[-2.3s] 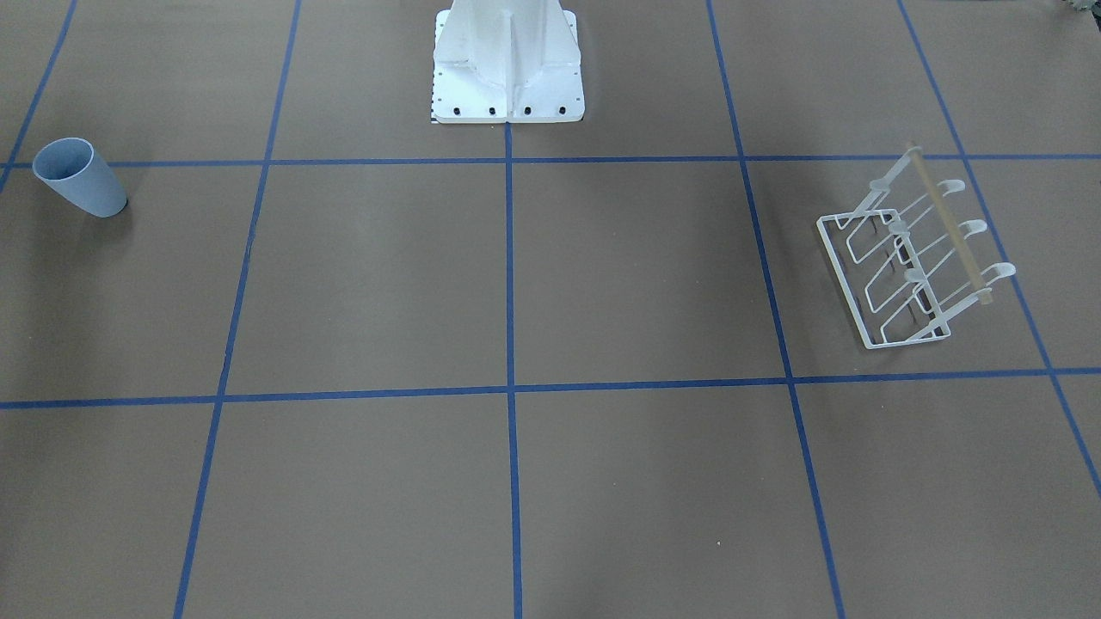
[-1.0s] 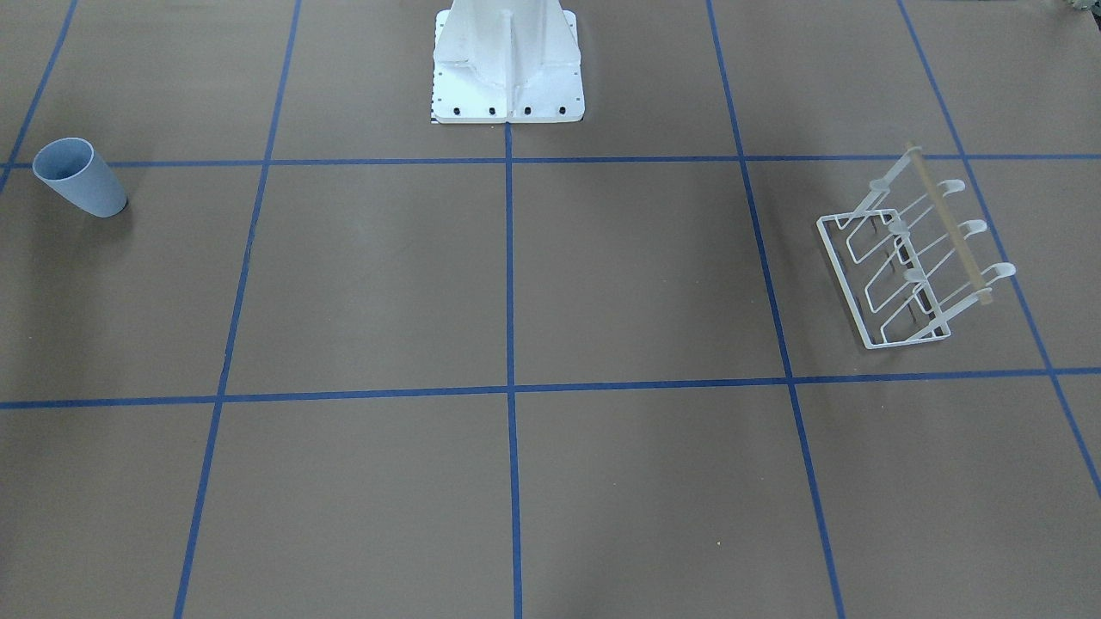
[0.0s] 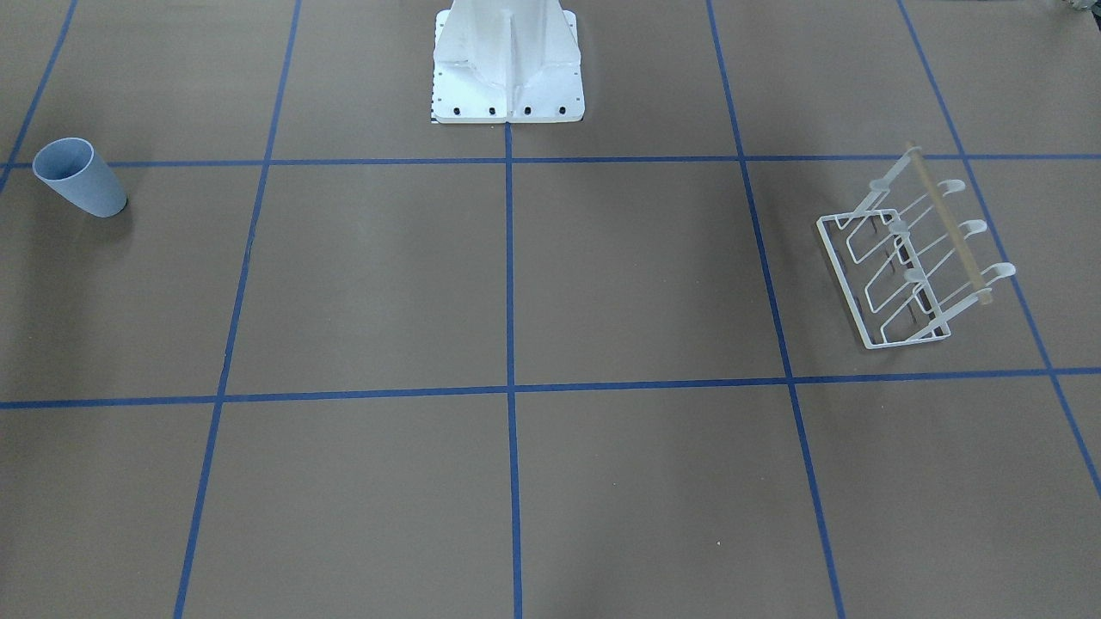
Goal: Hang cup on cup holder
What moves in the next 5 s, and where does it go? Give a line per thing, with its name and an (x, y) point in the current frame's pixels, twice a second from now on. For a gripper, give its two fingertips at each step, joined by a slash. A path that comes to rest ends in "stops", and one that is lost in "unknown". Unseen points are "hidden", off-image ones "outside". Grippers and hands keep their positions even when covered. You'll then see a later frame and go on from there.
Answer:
light blue cup: (81, 179) (81, 179) (81, 179) (81, 179) (81, 179) (81, 179) (81, 179) (83, 179) (95, 178) (124, 194) (203, 247)
robot's left gripper: outside outside outside outside outside outside outside outside outside outside outside/(1028, 224)
robot's right gripper: outside outside (27, 201)/outside (55, 163)/outside (74, 161)/(13, 178) (74, 159)/(13, 175) (80, 160)/(21, 176) (71, 167)/(44, 174) (54, 161)/(51, 162) (91, 190)/(89, 191) (172, 246)/(169, 247)

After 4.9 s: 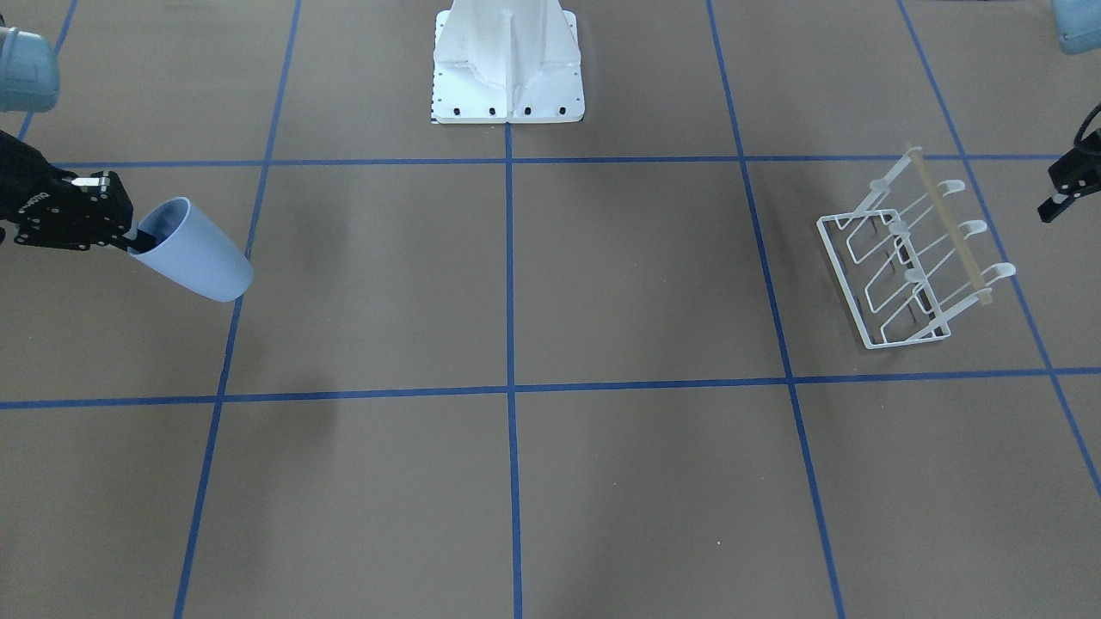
light blue cup: (193, 249) (257, 237) (322, 224) (366, 212) (406, 199) (445, 174) (483, 127) (500, 101) (509, 84) (510, 71) (506, 61)
robot's left gripper: outside/(1048, 218) (964, 256)/(900, 238) (826, 251)/(775, 228) (739, 238)/(695, 215) (658, 221)/(621, 200) (621, 197)/(594, 174) (608, 186)/(600, 160) (592, 149)/(593, 121) (569, 113)/(571, 83) (554, 94)/(555, 64) (552, 84)/(555, 54)
robot's right gripper: (155, 242)/(152, 244) (245, 239)/(242, 241) (306, 214)/(303, 215) (352, 193)/(349, 195) (379, 186)/(377, 187) (413, 171)/(411, 172) (451, 122)/(450, 122) (469, 95)/(469, 96) (475, 89)/(474, 91) (480, 79)/(480, 81) (476, 71)/(476, 73)

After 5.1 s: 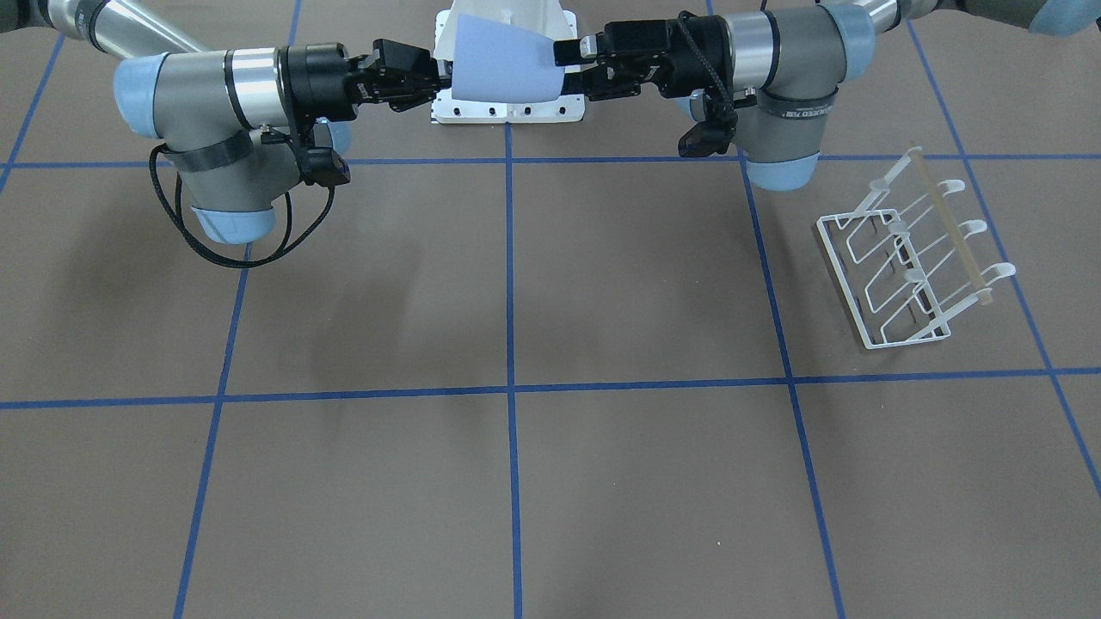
light blue cup: (506, 60) (508, 55) (510, 49) (511, 44) (512, 40) (546, 64) (641, 139) (735, 213) (852, 280) (948, 321) (999, 334)
robot's left gripper: (552, 84)/(555, 54) (548, 80)/(551, 51) (542, 74)/(545, 46) (539, 68)/(542, 40) (536, 62)/(539, 41) (548, 56)/(552, 33) (611, 112)/(621, 80) (748, 204)/(747, 172) (892, 280)/(874, 260) (1013, 324)/(974, 311) (1065, 306)/(1008, 298)
robot's right gripper: (476, 70)/(476, 72) (479, 61)/(479, 63) (480, 58)/(481, 60) (481, 58)/(481, 60) (472, 45)/(473, 64) (413, 50)/(425, 88) (330, 106)/(345, 159) (215, 217)/(214, 269) (134, 310)/(95, 351) (5, 357)/outside outside

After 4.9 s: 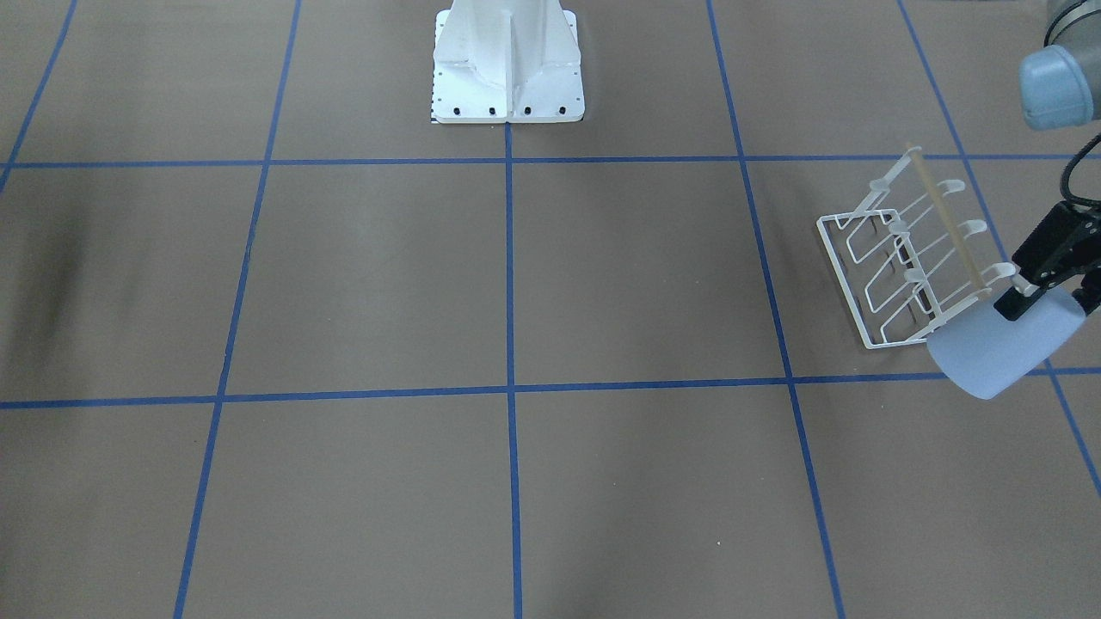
light blue cup: (1003, 339) (982, 312) (961, 285) (942, 265) (929, 264) (915, 263) (904, 268) (896, 277) (888, 285) stops
robot's left gripper: (1059, 316)/(1004, 306) (1059, 260)/(993, 259) (1007, 255)/(946, 254) (981, 249)/(924, 249) (965, 249)/(909, 248) (950, 252)/(895, 251) (949, 258)/(895, 257) (946, 263)/(893, 262) (946, 258)/(875, 254) (952, 248)/(880, 241) (1049, 252)/(967, 239)

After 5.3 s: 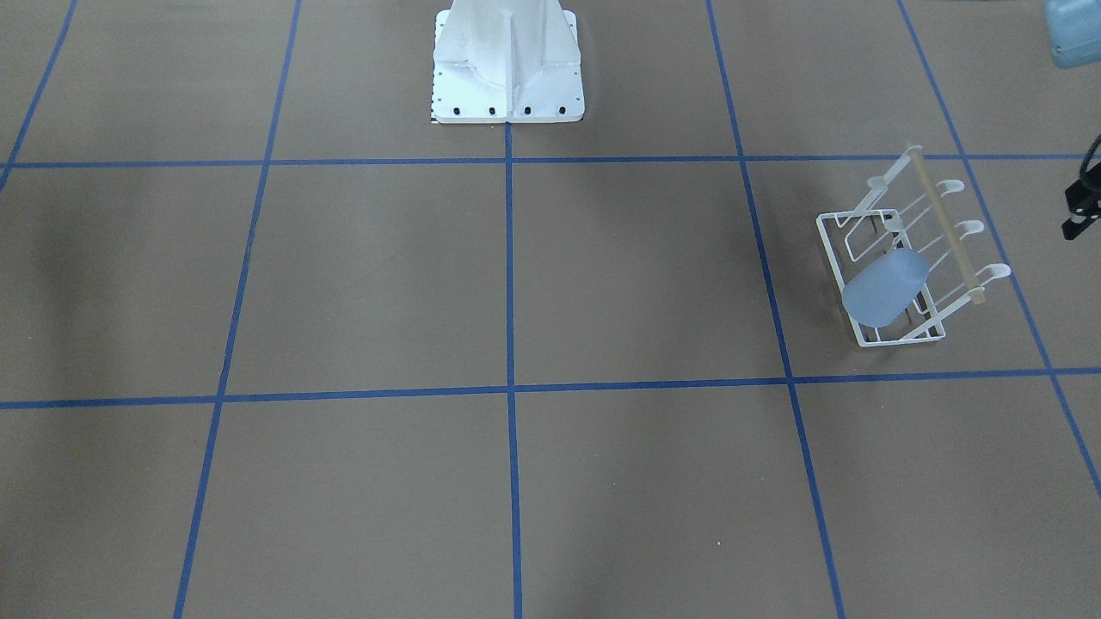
robot's left gripper: outside/(1069, 236) outside outside outside outside outside outside outside stops

